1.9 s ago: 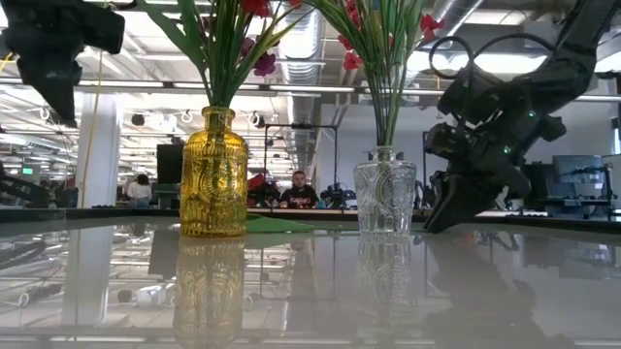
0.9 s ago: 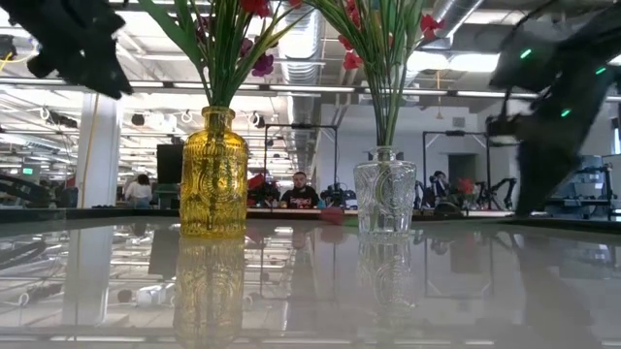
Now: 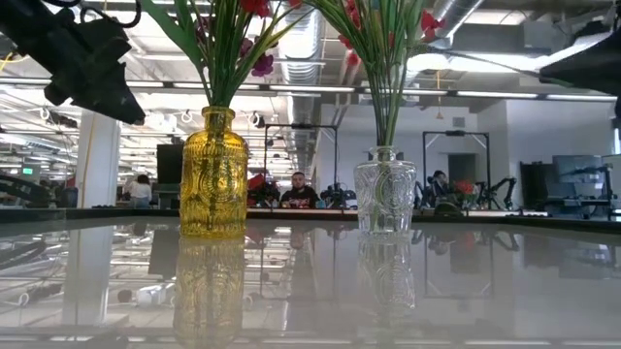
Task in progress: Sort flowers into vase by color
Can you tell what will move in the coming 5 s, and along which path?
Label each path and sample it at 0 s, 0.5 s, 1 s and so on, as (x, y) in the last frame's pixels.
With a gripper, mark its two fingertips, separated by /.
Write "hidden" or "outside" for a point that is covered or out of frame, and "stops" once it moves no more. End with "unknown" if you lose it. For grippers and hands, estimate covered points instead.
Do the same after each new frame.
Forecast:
pink tulip with green stem: (448, 56) (395, 93) (394, 160) (441, 229) (441, 229) (441, 229) (441, 229) (453, 192) (464, 155) hidden hidden
robot's right gripper: (537, 73)/(537, 73) outside outside (514, 102)/(515, 103) (480, 180)/(482, 183) (438, 211)/(448, 217) (426, 237)/(437, 240) (441, 245)/(442, 245) (461, 186)/(461, 186) (471, 65)/(471, 65) outside

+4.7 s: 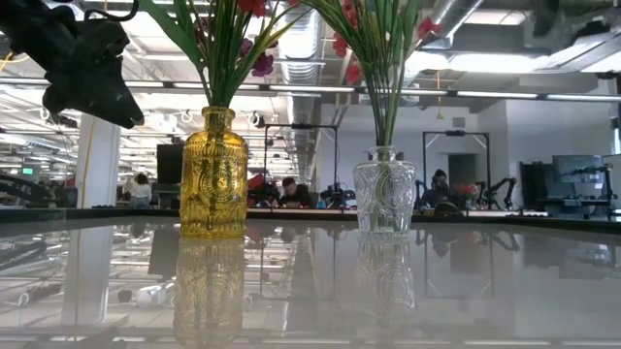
robot's left gripper: (134, 124)/(142, 117) (134, 125)/(142, 118) (41, 149)/(42, 134) outside outside outside outside outside outside outside outside

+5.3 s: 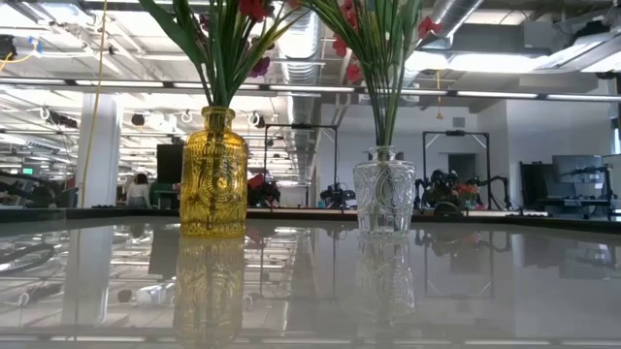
pink tulip with green stem: (202, 5) (198, 10) (198, 15) (197, 17) (196, 19) (192, 24) (192, 34) (200, 48) (207, 58) (226, 71) (261, 75)
yellow glass vase with flowers: (214, 174) (214, 174) (214, 174) (214, 174) (214, 174) (214, 174) (214, 174) (227, 174) (232, 174) (247, 174) (277, 174)
robot's left gripper: outside outside outside outside outside outside (201, 11)/(201, 11) (209, 47)/(209, 47) (215, 57)/(215, 57) (222, 82)/(222, 82) (216, 88)/(218, 84)

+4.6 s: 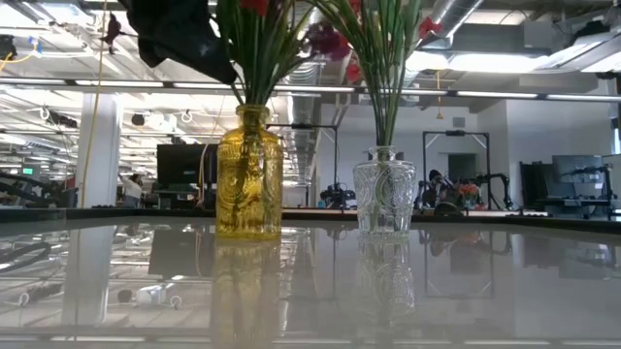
pink tulip with green stem: (231, 74) (268, 75) (305, 77) (312, 78) stops
yellow glass vase with flowers: (250, 174) (284, 174) (318, 174) (325, 174) stops
robot's left gripper: (228, 87)/(228, 87) (209, 82)/(211, 77) (179, 31)/(177, 19) (162, 117)/(158, 109) (218, 134)/(213, 129) (226, 136)/(224, 135) (201, 101)/(200, 94) (186, 105)/(187, 96) (181, 132)/(184, 124) (171, 161)/(174, 154) (170, 161)/(174, 154)
robot's right gripper: outside outside outside outside/(446, 10) (447, 103)/(438, 113) (417, 103)/(418, 114) (434, 115)/(435, 125) (446, 139)/(446, 141) (447, 139)/(447, 139) (438, 128)/(438, 128) (444, 159)/(445, 160)

